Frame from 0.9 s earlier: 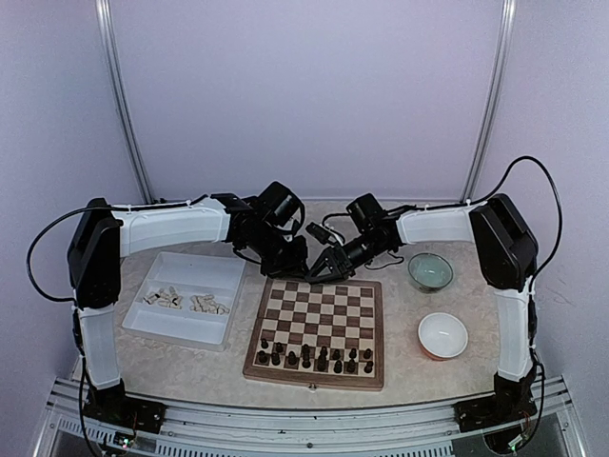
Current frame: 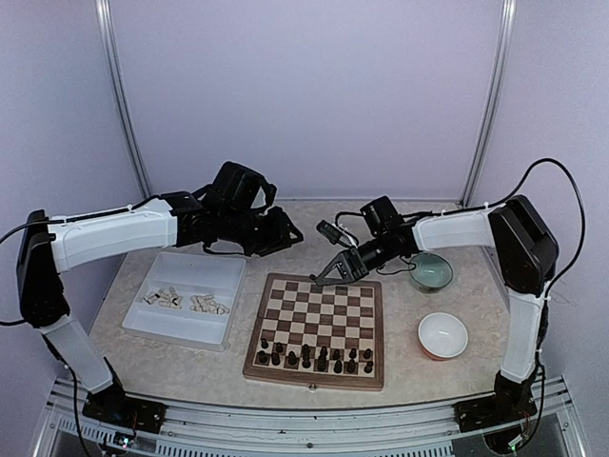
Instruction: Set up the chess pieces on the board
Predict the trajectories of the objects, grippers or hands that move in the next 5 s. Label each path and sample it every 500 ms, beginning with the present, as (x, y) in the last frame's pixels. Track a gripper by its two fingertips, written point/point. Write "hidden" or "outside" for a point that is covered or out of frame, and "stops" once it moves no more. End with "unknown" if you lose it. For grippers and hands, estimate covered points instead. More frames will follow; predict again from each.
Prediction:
dark chess pawn: (314, 278) (314, 266) (314, 265) (314, 265) (307, 269) hidden hidden hidden hidden hidden hidden
robot's left gripper: (291, 244)/(302, 239) (307, 258)/(313, 253) (310, 260)/(316, 254) (314, 266)/(318, 262) (310, 268)/(313, 266) (297, 293)/(302, 295) (282, 325)/(286, 328) (293, 336)/(297, 339) (299, 337)/(303, 339) stops
robot's right gripper: (318, 282)/(318, 283) (319, 271)/(318, 270) (319, 271)/(318, 270) (319, 271)/(318, 270) (336, 264)/(335, 261) (405, 239)/(409, 228) (430, 242)/(439, 225) stops

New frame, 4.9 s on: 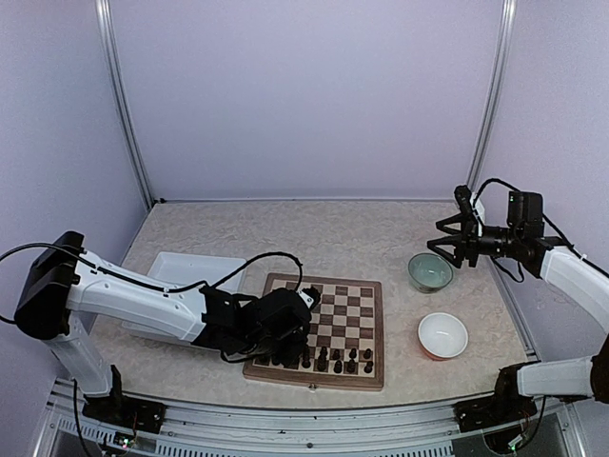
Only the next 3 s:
robot's left gripper: (296, 336)/(301, 340) (294, 338)/(300, 341) (292, 338)/(298, 343) (292, 323)/(300, 327) (296, 339)/(296, 339) (297, 340)/(297, 340) (283, 285)/(294, 290)
robot's right gripper: (429, 244)/(438, 225) (429, 244)/(438, 226) (429, 244)/(438, 226) (429, 244)/(438, 226) (429, 244)/(438, 226) (429, 244)/(438, 226) (429, 226)/(444, 205)

